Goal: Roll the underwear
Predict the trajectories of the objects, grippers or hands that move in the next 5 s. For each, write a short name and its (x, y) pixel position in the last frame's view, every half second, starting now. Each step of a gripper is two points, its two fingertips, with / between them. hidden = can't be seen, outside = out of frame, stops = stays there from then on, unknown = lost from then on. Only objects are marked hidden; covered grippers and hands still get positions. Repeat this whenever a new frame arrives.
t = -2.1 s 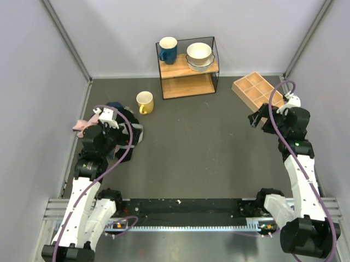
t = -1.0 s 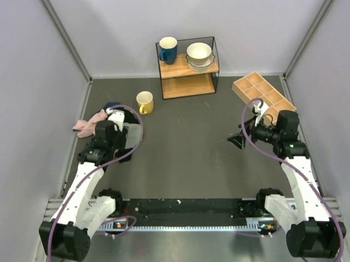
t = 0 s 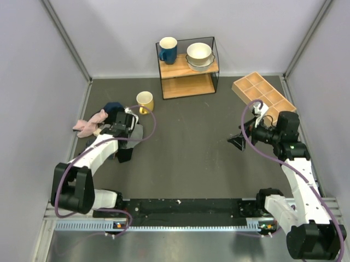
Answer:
navy striped underwear: (98, 150) (124, 148) (163, 148) (178, 163) (190, 180) (181, 171) (192, 170) (189, 162) (193, 164) (206, 160) (199, 149)
robot's left gripper: (116, 143)/(116, 143) (114, 131)/(114, 131) (150, 126)/(150, 126) (194, 137)/(194, 137) (181, 173)/(184, 185) (188, 189)/(191, 197) (194, 178)/(194, 178) (200, 164)/(200, 164) (202, 159)/(202, 159) (206, 150)/(206, 150) (169, 126)/(176, 125)
robot's right gripper: (227, 138)/(239, 127) (228, 138)/(239, 126) (227, 139)/(238, 126) (227, 141)/(237, 127) (220, 165)/(222, 145) (221, 165)/(223, 145) (221, 165)/(223, 146) (211, 170)/(211, 151) (209, 153)/(209, 153) (216, 150)/(216, 149) (197, 124)/(202, 116)

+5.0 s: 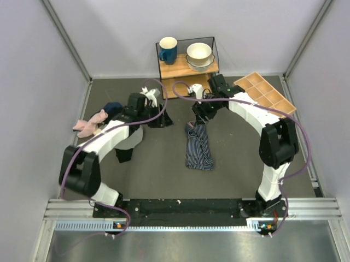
robot's left gripper: (166, 124)/(174, 123) (146, 130)/(157, 135) (144, 130)/(156, 136) (144, 130)/(156, 136) (145, 130)/(156, 136) (145, 131)/(157, 136) (145, 131)/(157, 136) (145, 131)/(157, 136) (145, 131)/(157, 137) (146, 131)/(158, 137) (166, 135)/(175, 138)
robot's right gripper: (197, 124)/(202, 116) (196, 137)/(199, 132) (190, 132)/(194, 128) (189, 133)/(194, 129) (191, 132)/(195, 128) (193, 131)/(197, 128) (194, 130)/(194, 129) (192, 131)/(195, 128) (192, 133)/(195, 131) (194, 133)/(194, 133) (191, 129)/(191, 129)

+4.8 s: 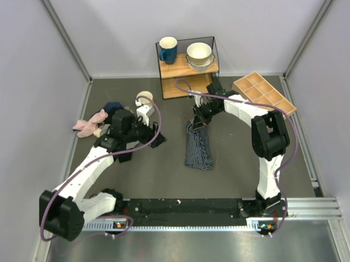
navy striped underwear: (199, 147) (199, 147) (199, 147) (197, 146) (192, 133) (195, 149) (198, 138) (197, 138) (197, 138) (197, 139) (199, 148)
robot's left gripper: (157, 134)/(166, 139) (178, 132)/(187, 132) (185, 128)/(187, 128) (179, 128)/(179, 128) (168, 129)/(168, 129) (157, 137)/(157, 137) (174, 104)/(181, 105) (139, 87)/(158, 94) (131, 130)/(149, 138) (132, 132)/(150, 139) (137, 133)/(153, 142)
robot's right gripper: (193, 129)/(193, 129) (191, 130)/(191, 130) (191, 130)/(191, 130) (199, 130)/(199, 130) (218, 122)/(218, 122) (234, 142)/(234, 141) (238, 126)/(246, 121) (225, 162)/(222, 147) (227, 164)/(224, 155) (227, 159)/(227, 159) (224, 180)/(224, 180)

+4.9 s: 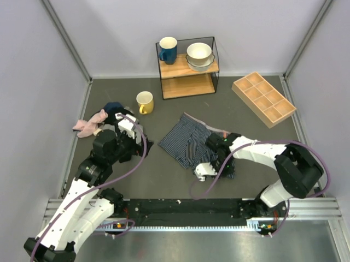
navy striped underwear: (198, 147) (206, 156) (206, 156) (206, 156) (206, 156) (206, 156) (208, 157) (210, 159) (214, 162) (217, 164) (218, 166)
robot's left gripper: (136, 133)/(153, 141) (145, 137)/(160, 146) (167, 133)/(176, 136) (173, 132)/(179, 134) (177, 136)/(179, 136) (181, 138)/(181, 138) (187, 141)/(187, 141) (194, 145)/(194, 145) (205, 152)/(205, 152) (218, 155)/(218, 155) (226, 160)/(226, 160)
robot's right gripper: (224, 177)/(224, 177) (213, 158)/(211, 150) (212, 147)/(213, 140) (215, 142)/(217, 134) (214, 142)/(217, 134) (215, 142)/(217, 134) (216, 140)/(219, 133) (217, 140)/(220, 133) (225, 134)/(229, 128) (228, 134)/(232, 127) (229, 134)/(233, 127)

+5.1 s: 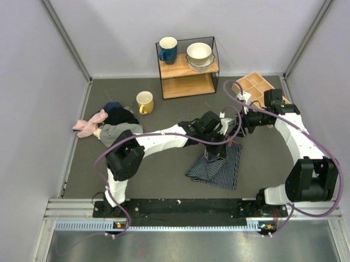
robot's left gripper: (227, 159)/(227, 159) (233, 158)/(233, 158) (234, 160)/(235, 161) (222, 163)/(227, 166) (169, 140)/(181, 148) (144, 145)/(158, 154) (145, 142)/(158, 152) (149, 143)/(162, 154) (170, 155)/(178, 165) (214, 158)/(220, 165) (220, 165)/(225, 171)
robot's right gripper: (229, 134)/(233, 127) (232, 132)/(237, 127) (232, 134)/(237, 128) (233, 133)/(238, 128) (220, 153)/(224, 146) (215, 165)/(219, 156) (216, 165)/(217, 163) (228, 151)/(229, 150) (240, 146)/(246, 142) (238, 140)/(245, 134) (239, 140)/(246, 134)

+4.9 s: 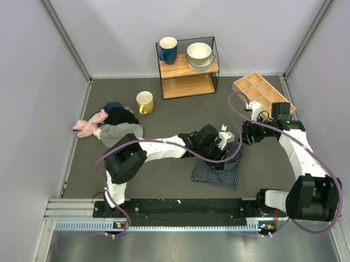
navy striped underwear: (219, 163) (219, 163) (219, 163) (219, 163) (219, 163) (219, 163) (217, 162) (199, 153) (193, 151) stops
robot's left gripper: (219, 164)/(224, 170) (218, 165)/(224, 170) (221, 169)/(221, 169) (232, 179)/(233, 181) (214, 172)/(221, 178) (191, 165)/(200, 170) (195, 172)/(195, 172) (176, 146)/(176, 146) (162, 132)/(169, 134) (148, 141)/(158, 149) (164, 148)/(170, 159)
robot's right gripper: (239, 139)/(246, 134) (239, 140)/(245, 135) (238, 141)/(245, 135) (240, 140)/(247, 135) (241, 140)/(247, 135) (240, 140)/(247, 135) (240, 141)/(246, 135) (224, 165)/(224, 148) (219, 169)/(212, 155) (218, 161)/(215, 154) (218, 160)/(215, 148)

